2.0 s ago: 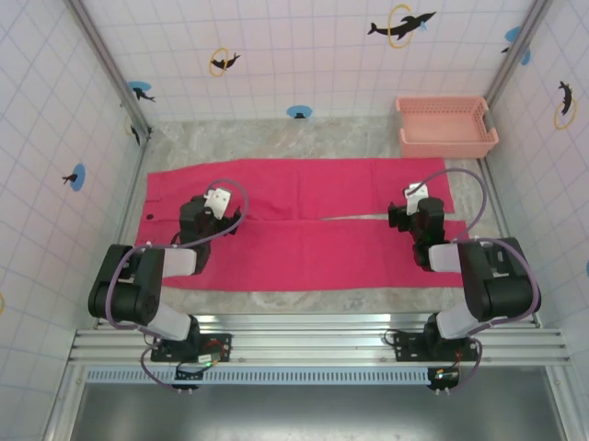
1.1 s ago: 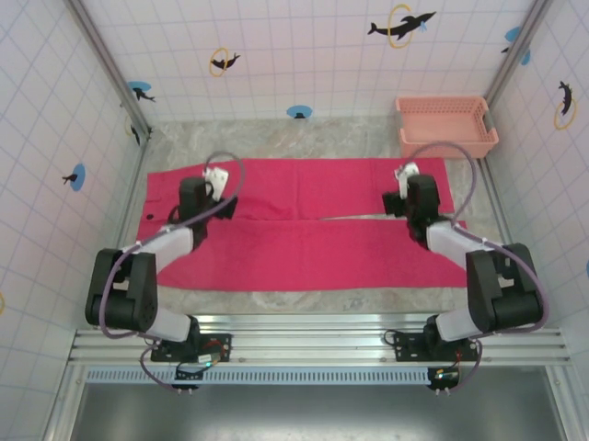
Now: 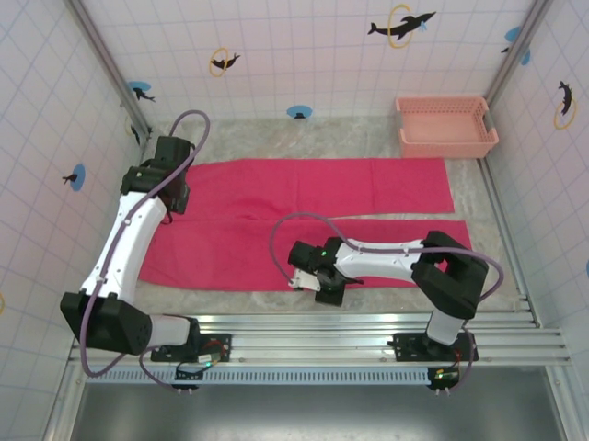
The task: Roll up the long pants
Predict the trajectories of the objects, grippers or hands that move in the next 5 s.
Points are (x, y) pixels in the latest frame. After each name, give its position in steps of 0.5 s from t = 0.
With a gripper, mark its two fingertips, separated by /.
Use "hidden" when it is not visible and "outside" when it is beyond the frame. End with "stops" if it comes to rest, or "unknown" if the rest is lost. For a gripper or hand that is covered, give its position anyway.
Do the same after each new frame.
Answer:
pink long pants: (300, 225) (300, 225) (300, 223) (301, 220) (307, 214) (308, 212) (310, 209) (309, 206) (307, 203) stops
robot's left gripper: (131, 186)/(168, 198) (128, 199)/(164, 213) (129, 210)/(163, 225) (171, 207)/(198, 229) (215, 224)/(235, 250) (229, 239)/(248, 263) (219, 225)/(220, 226) (219, 180)/(219, 181) (229, 164)/(231, 167) (216, 151)/(234, 174) (208, 147)/(230, 170)
robot's right gripper: (329, 303)/(332, 288) (324, 292)/(328, 278) (326, 277)/(327, 275) (322, 238)/(322, 237) (322, 208)/(322, 208) (318, 201)/(319, 201) (323, 196)/(323, 196) (324, 177)/(324, 177) (320, 172)/(327, 167) (336, 174)/(353, 162) (349, 267)/(367, 255)

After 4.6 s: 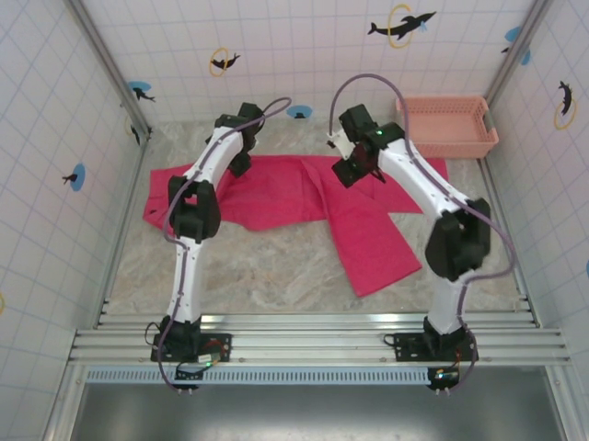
pink long pants: (306, 203) (304, 200) (302, 197) (300, 194) (299, 192) stops
robot's left gripper: (213, 149)/(232, 171) (206, 150)/(228, 173) (202, 176)/(224, 199) (196, 179)/(219, 202) (187, 184)/(210, 209) (179, 207)/(201, 232) (191, 220)/(205, 237) (194, 229)/(197, 232) (183, 198)/(184, 198) (159, 174)/(159, 175) (157, 162)/(180, 172)
robot's right gripper: (340, 179)/(358, 167) (346, 272)/(364, 260) (352, 276)/(360, 270) (394, 214)/(395, 213) (429, 160)/(429, 160) (424, 156)/(426, 155) (425, 159)/(427, 159) (425, 165)/(428, 165) (428, 168)/(431, 167) (430, 176)/(434, 176) (418, 155)/(435, 151)

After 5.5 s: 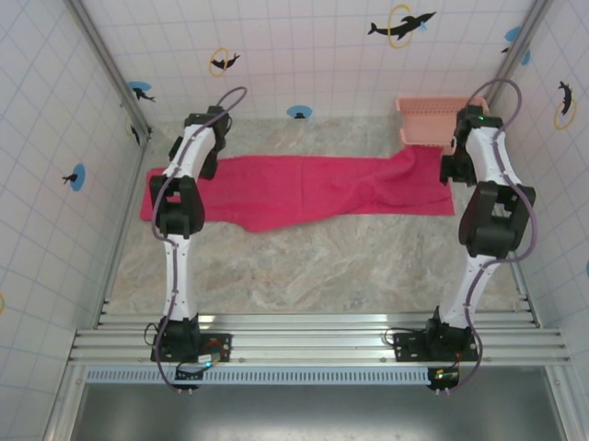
pink long pants: (296, 188) (296, 188) (296, 188) (296, 188) (296, 188) (296, 189) (296, 190) (296, 190) (298, 190) (314, 194) (324, 196)
robot's left gripper: (172, 161)/(198, 176) (196, 171)/(222, 186) (198, 175)/(224, 190) (198, 180)/(224, 195) (198, 182)/(224, 197) (198, 183)/(223, 197) (198, 183)/(223, 198) (199, 183)/(223, 199) (217, 186)/(243, 198) (276, 193)/(304, 197) (230, 196)/(261, 196)
robot's right gripper: (445, 183)/(465, 184) (431, 191)/(446, 198) (434, 189)/(448, 196) (442, 192)/(444, 193) (445, 192)/(445, 192) (452, 192)/(452, 192) (447, 213)/(464, 224) (443, 212)/(456, 224) (446, 203)/(447, 204) (487, 186)/(488, 187) (485, 162)/(486, 163)

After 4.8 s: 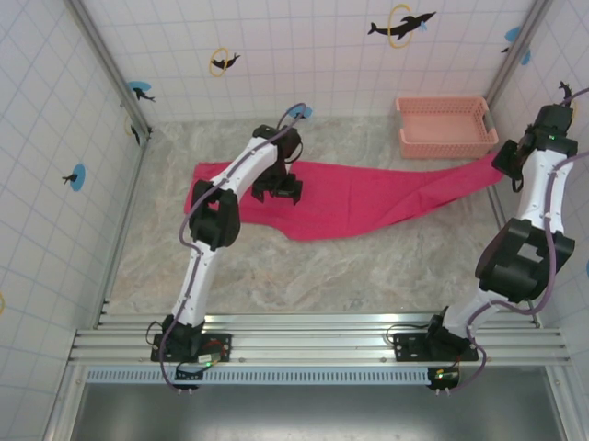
pink long pants: (329, 197) (316, 195) (304, 190) (289, 191) (278, 194) (275, 196) (274, 197) (274, 197) (274, 197) (284, 194) (305, 196)
robot's left gripper: (264, 202)/(294, 204) (177, 191)/(209, 186) (176, 207)/(205, 198) (219, 222)/(244, 211) (171, 202)/(200, 190) (155, 219)/(187, 209) (155, 224)/(187, 215) (187, 209)/(219, 204) (213, 228)/(242, 218) (224, 225)/(252, 215) (244, 193)/(271, 186)
robot's right gripper: (504, 167)/(506, 168) (420, 151)/(421, 151) (347, 113)/(349, 113) (283, 149)/(284, 149) (243, 150)/(245, 149) (221, 166)/(223, 166) (201, 174)/(215, 177) (343, 137)/(361, 140) (340, 192)/(356, 193) (342, 189)/(344, 189) (348, 237)/(350, 238)

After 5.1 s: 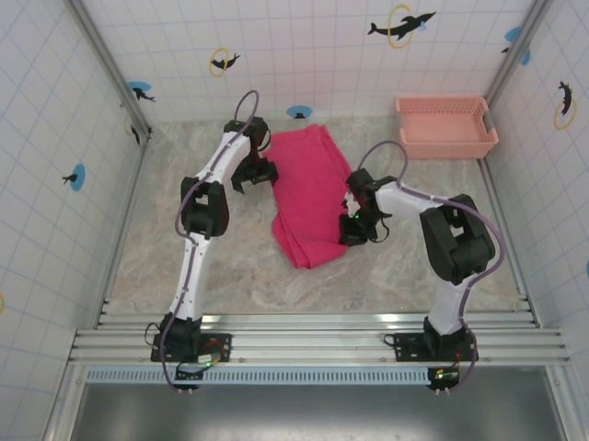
pink long pants: (310, 197) (312, 203) (312, 203) (308, 210) (302, 221) (298, 227) (298, 226) (297, 224) (294, 219) (293, 216) (292, 214)
robot's left gripper: (245, 193)/(272, 186) (232, 189)/(260, 186) (193, 179)/(226, 181) (191, 214)/(223, 216) (190, 215)/(223, 219) (200, 217)/(232, 224) (196, 219)/(228, 221) (197, 216)/(229, 217) (197, 215)/(229, 216) (199, 212)/(231, 217) (232, 235)/(257, 241)
robot's right gripper: (341, 245)/(344, 245) (326, 239)/(346, 239) (337, 268)/(340, 248) (329, 271)/(329, 253) (305, 270)/(305, 265) (286, 273)/(287, 271) (318, 302)/(319, 287) (317, 291)/(317, 283) (298, 282)/(298, 279) (292, 258)/(293, 257) (299, 247)/(300, 247)

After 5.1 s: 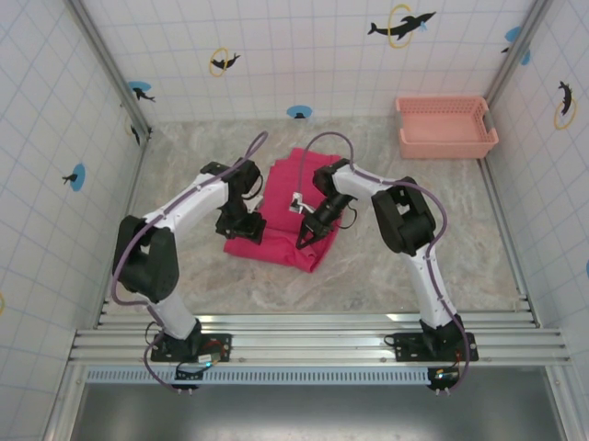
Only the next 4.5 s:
pink long pants: (292, 213) (293, 213) (294, 209) (294, 209) (296, 203) (297, 202) (297, 202) (295, 201) (294, 202) (286, 222)
robot's left gripper: (235, 238)/(259, 243) (239, 248)/(262, 253) (241, 245)/(264, 250) (241, 244)/(264, 250) (243, 243)/(266, 249) (244, 242)/(268, 249) (240, 238)/(265, 248) (238, 235)/(262, 246) (234, 229)/(258, 242) (215, 207)/(242, 218)
robot's right gripper: (299, 248)/(300, 248) (309, 237)/(316, 235) (315, 266)/(323, 260) (310, 265)/(316, 261) (331, 248)/(332, 247) (343, 240)/(347, 235) (331, 251)/(334, 233) (313, 258)/(312, 241) (302, 246)/(302, 242) (284, 267)/(285, 264)

